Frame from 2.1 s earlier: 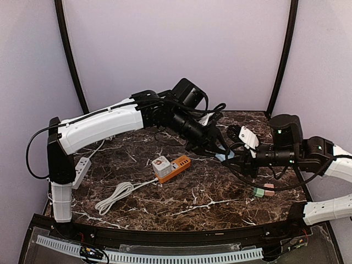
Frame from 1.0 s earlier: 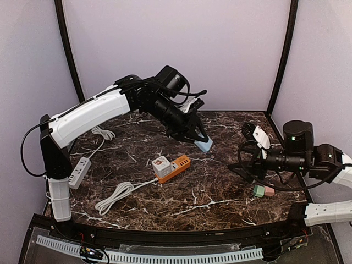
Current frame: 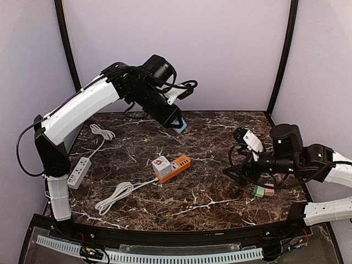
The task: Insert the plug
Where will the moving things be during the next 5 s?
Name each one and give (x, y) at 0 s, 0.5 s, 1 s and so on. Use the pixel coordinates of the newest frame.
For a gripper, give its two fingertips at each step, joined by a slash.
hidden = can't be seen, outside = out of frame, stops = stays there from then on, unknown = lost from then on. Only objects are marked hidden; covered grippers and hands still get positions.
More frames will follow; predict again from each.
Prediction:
light blue plug: (179, 125) (173, 134) (171, 143) (172, 153) (172, 158) stops
robot's left gripper: (176, 122)/(181, 126) (167, 126)/(171, 130) (171, 141)/(174, 144) (171, 154)/(175, 157) (170, 156)/(174, 160) (170, 158)/(174, 161) (170, 158)/(174, 162) stops

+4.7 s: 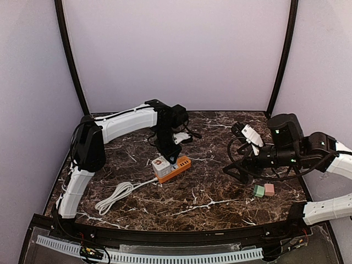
light blue plug: (172, 161) (171, 161) (172, 161) (177, 156) (179, 151) stops
orange power strip: (173, 169) (173, 169) (173, 169) (178, 164) (180, 160) stops
white cube adapter: (161, 166) (161, 167) (162, 166) (169, 162) (172, 158) stops
robot's left gripper: (170, 160)/(173, 164) (169, 161)/(172, 164) (171, 160)/(174, 163) (176, 154)/(181, 157) (176, 150)/(181, 152) (172, 139)/(189, 147) (143, 110)/(165, 119) (95, 126)/(116, 130) (85, 131)/(102, 125) (90, 135)/(102, 127) (97, 136)/(105, 130)
robot's right gripper: (224, 170)/(238, 152) (221, 173)/(235, 155) (218, 172)/(232, 154) (213, 171)/(228, 154) (212, 171)/(226, 153) (219, 164)/(233, 145) (218, 163)/(231, 145) (201, 165)/(216, 149) (186, 148)/(205, 138) (188, 148)/(210, 141) (176, 169)/(194, 157)

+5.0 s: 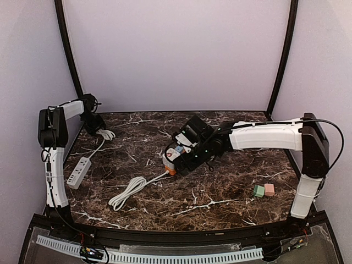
light blue plug: (179, 151) hidden hidden hidden hidden (161, 131) (161, 131) hidden hidden (161, 131) (161, 131)
orange power strip: (180, 160) (179, 161) (179, 160) (170, 147) hidden (162, 139) stops
white cube adapter: (172, 158) (171, 160) (171, 159) (162, 147) (155, 138) (155, 137) (155, 137) (155, 137) hidden (155, 137) (155, 137)
white power strip: (79, 173) (79, 173) (76, 176) (79, 179) (80, 184) (82, 187) (92, 190) (110, 194) (148, 200) (167, 200) (173, 198)
robot's left gripper: (97, 135)/(105, 130) (101, 133)/(105, 130) (106, 135)/(109, 133) (110, 129)/(113, 127) (114, 137)/(117, 135) (122, 148)/(126, 147) (138, 160)/(142, 159) (168, 167)/(172, 166) (215, 171)/(219, 170) (234, 176)/(237, 174) (233, 168)/(236, 166)
robot's right gripper: (176, 170)/(194, 158) (173, 178)/(186, 166) (172, 174)/(184, 166) (163, 158)/(175, 152) (154, 149)/(167, 144) (164, 154)/(179, 148) (180, 145)/(197, 139) (212, 134)/(234, 129) (243, 126)/(266, 122) (256, 131)/(279, 127) (261, 135)/(284, 133)

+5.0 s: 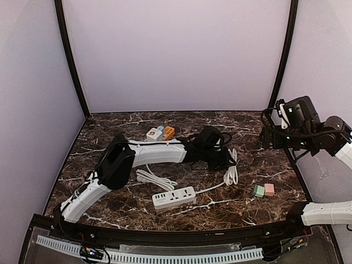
green plug: (259, 191) (259, 191) (259, 191) (259, 191) (259, 191) (259, 191) (259, 191) (259, 192) (258, 191) (241, 148) (218, 136)
robot's left gripper: (231, 166)/(235, 164) (222, 167)/(238, 159) (220, 159)/(237, 159) (224, 150)/(236, 165) (238, 172)/(240, 194) (249, 177)/(251, 198) (257, 179)/(258, 199) (258, 189)/(258, 201) (257, 191)/(257, 199) (240, 146)/(242, 155) (214, 134)/(217, 142)
robot's right gripper: (260, 136)/(284, 135) (260, 138)/(283, 138) (259, 142)/(281, 143) (253, 139)/(276, 143) (255, 133)/(277, 140) (263, 136)/(284, 146) (263, 141)/(284, 150) (264, 145)/(285, 153) (264, 143)/(286, 151) (258, 127)/(279, 136) (238, 114)/(259, 124)

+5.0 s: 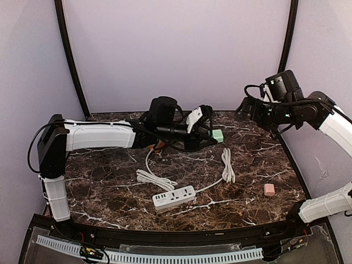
green plug: (216, 136) (209, 122) (207, 121) (206, 117) (208, 117) (212, 119) (215, 121) (216, 120) (216, 117) (218, 118) (215, 134)
robot's left gripper: (213, 133)/(215, 141) (206, 119)/(208, 127) (206, 117)/(207, 125) (205, 116)/(206, 124) (206, 115)/(207, 123) (211, 117)/(212, 124) (214, 119)/(215, 126) (215, 119)/(216, 127) (208, 119)/(213, 140) (180, 128)/(187, 151) (156, 166)/(159, 187)
robot's right gripper: (236, 113)/(257, 123) (214, 106)/(228, 119) (212, 108)/(220, 126) (213, 106)/(217, 124) (212, 110)/(215, 123) (211, 113)/(213, 122) (211, 117)/(214, 125) (212, 120)/(214, 126) (212, 115)/(214, 119) (215, 119)/(217, 120) (212, 143)/(215, 142)

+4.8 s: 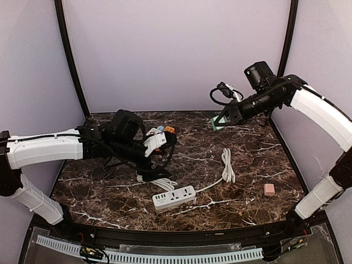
white power strip: (174, 197) (174, 197) (174, 197) (176, 198) (179, 199) (181, 203) (179, 205) stops
green plug: (219, 123) (211, 146) (211, 156) (217, 160) (221, 166) (223, 169) (215, 177) (203, 183) (195, 187) (193, 192) (193, 199)
robot's left gripper: (165, 154)/(170, 176) (152, 174)/(154, 195) (159, 190)/(159, 208) (163, 195)/(163, 207) (166, 194)/(164, 206) (170, 197)/(166, 209) (171, 191)/(164, 213) (161, 170)/(161, 196) (145, 155)/(152, 181) (142, 152)/(151, 177) (142, 152)/(151, 177)
robot's right gripper: (215, 125)/(219, 125) (208, 156)/(210, 153) (206, 158)/(209, 155) (213, 163)/(216, 160) (219, 170)/(221, 167) (221, 173)/(223, 169) (214, 182)/(215, 178) (199, 188)/(200, 183) (192, 192)/(193, 187) (191, 196)/(192, 191) (191, 204)/(192, 199)

